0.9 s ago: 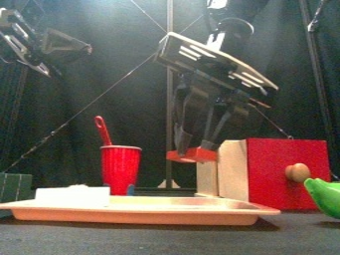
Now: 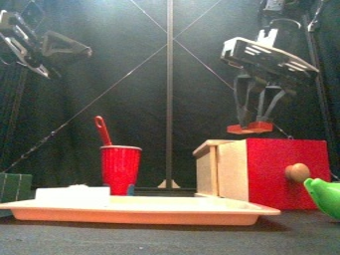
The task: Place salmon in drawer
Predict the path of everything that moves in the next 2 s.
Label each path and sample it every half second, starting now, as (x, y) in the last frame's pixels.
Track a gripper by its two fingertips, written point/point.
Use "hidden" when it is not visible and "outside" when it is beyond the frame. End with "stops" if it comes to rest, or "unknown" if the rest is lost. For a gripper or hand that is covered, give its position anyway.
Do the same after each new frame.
orange toy salmon piece: (250, 128) (256, 135) (255, 138) hidden hidden
right gripper: (244, 128)/(262, 127) (249, 136)/(267, 135) (249, 139)/(266, 139) (244, 141)/(268, 142) (244, 141)/(268, 142)

